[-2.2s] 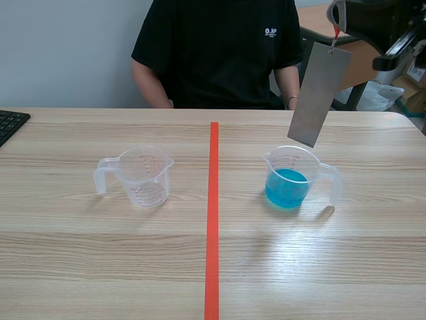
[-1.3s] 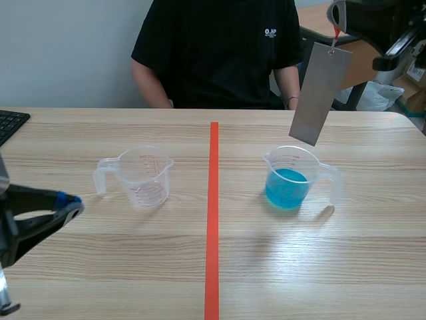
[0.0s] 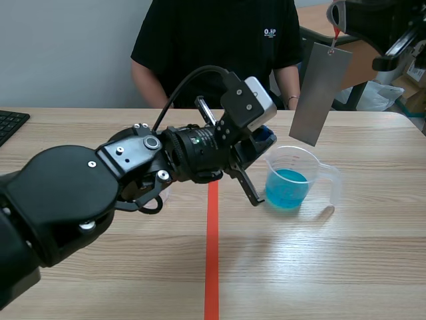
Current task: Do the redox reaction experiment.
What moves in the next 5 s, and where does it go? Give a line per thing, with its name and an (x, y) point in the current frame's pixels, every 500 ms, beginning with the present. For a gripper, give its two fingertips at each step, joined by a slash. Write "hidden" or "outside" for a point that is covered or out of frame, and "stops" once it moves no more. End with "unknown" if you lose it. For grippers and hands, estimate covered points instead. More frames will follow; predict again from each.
metal plate with red clip: (321, 91) (321, 91) (321, 91) (321, 91) (321, 91) (321, 91) (321, 91) (317, 85) (283, 62) (217, 55) (163, 71)
robot's left gripper: (269, 135)/(269, 135) (274, 129)/(274, 129) (270, 132)/(270, 132) (271, 131)/(271, 131) (268, 132)/(268, 132) (194, 158)/(194, 158) (33, 242)/(33, 242) outside outside outside outside
robot's right gripper: (335, 12)/(336, 11) (335, 12)/(336, 11) (335, 12)/(336, 11) (335, 12)/(336, 11) (335, 12)/(336, 11) (335, 12)/(336, 11) (335, 12)/(336, 11) outside outside outside outside

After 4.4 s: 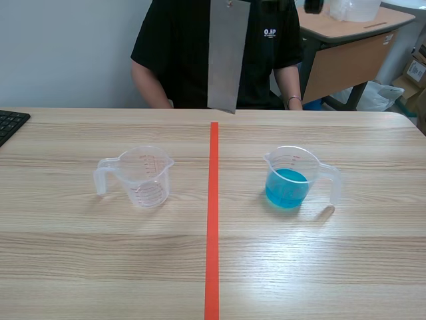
metal plate with red clip: (228, 51) (173, 67) (119, 83) (128, 96) (122, 114) (132, 133) (138, 144) (133, 157) (128, 170) (125, 177) (125, 177)
robot's right gripper: outside outside outside (103, 22)/(104, 21) (98, 47)/(99, 46) (109, 76)/(110, 75) (118, 96)/(119, 94) (127, 110)/(131, 105) (86, 112)/(124, 75) (72, 59)/(119, 23) (159, 116)/(205, 70)

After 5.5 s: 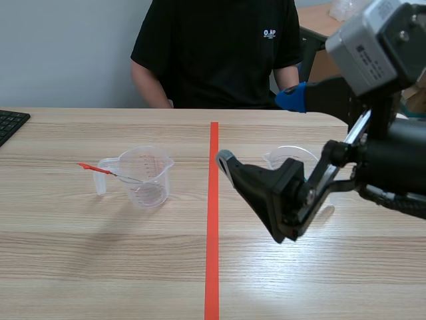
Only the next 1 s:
robot's left gripper: outside outside/(30, 232) outside/(51, 183)
robot's right gripper: (225, 161)/(279, 106) (239, 181)/(303, 123) (240, 175)/(304, 117)

